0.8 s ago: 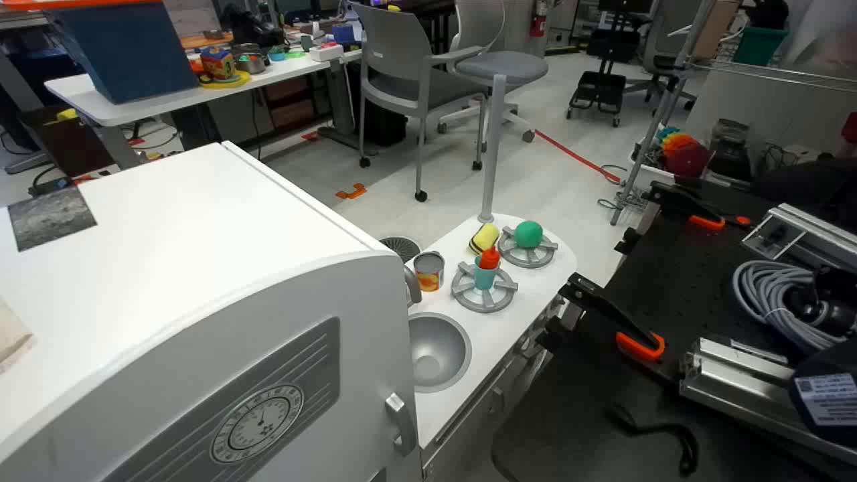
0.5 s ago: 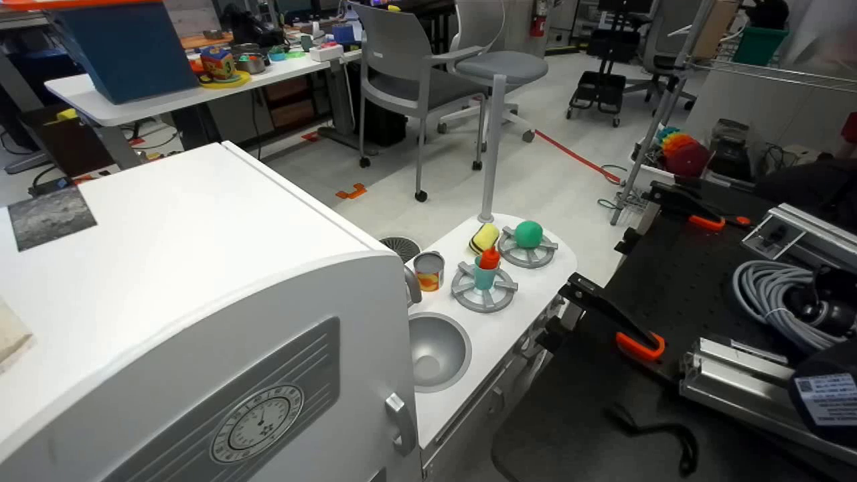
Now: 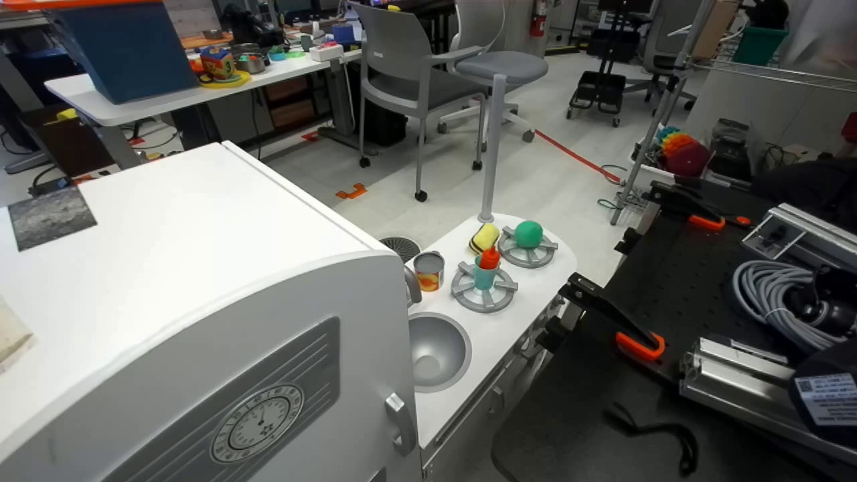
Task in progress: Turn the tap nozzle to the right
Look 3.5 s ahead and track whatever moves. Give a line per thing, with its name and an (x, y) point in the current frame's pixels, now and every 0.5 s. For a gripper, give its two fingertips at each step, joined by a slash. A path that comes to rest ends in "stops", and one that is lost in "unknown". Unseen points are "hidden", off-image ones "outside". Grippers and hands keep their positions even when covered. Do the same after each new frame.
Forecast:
gripper: outside (665, 55)/(633, 41) (569, 150)/(534, 169) (484, 209)/(453, 234) (449, 270)/(426, 302) (429, 281)/(412, 319) (412, 261)/(396, 298) (434, 230)/(412, 260)

